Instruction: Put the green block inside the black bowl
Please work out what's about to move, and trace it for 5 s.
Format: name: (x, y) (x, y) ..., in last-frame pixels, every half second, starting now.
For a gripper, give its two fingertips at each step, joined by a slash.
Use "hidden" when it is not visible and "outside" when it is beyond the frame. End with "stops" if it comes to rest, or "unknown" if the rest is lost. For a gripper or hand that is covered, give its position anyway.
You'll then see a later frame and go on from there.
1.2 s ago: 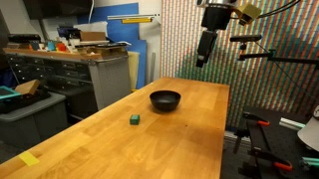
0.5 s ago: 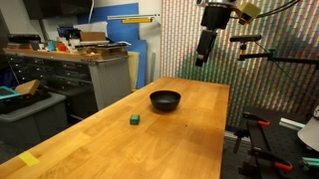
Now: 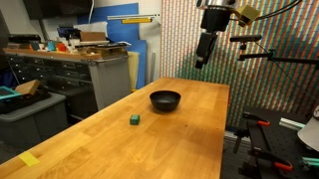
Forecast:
green block: (135, 120) (135, 120) (135, 120) (135, 120) (135, 120) (134, 120) (133, 120) (131, 119) (136, 109) (148, 95) (161, 85)
gripper: (204, 64)/(198, 68) (196, 78)/(185, 85) (174, 86)/(159, 94) (157, 99)/(139, 105) (146, 106)/(127, 111) (143, 114)/(124, 117) (138, 117)/(127, 118) (135, 116)/(127, 117) (139, 107)/(131, 107) (150, 92)/(142, 91) (167, 82)/(160, 81)

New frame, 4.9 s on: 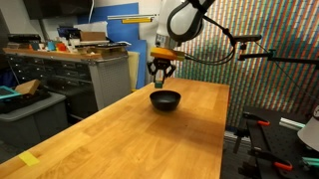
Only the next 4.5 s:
green block: (159, 85) (169, 85) (169, 92) (167, 97) (165, 100) stops
gripper: (162, 83)/(155, 82) (173, 84)/(166, 83) (172, 89)/(165, 89) (169, 93)/(162, 93) (170, 94)/(161, 94) (172, 90)/(158, 90) (172, 82)/(158, 81) (174, 73)/(160, 73) (174, 71)/(163, 73) (174, 69)/(165, 72)

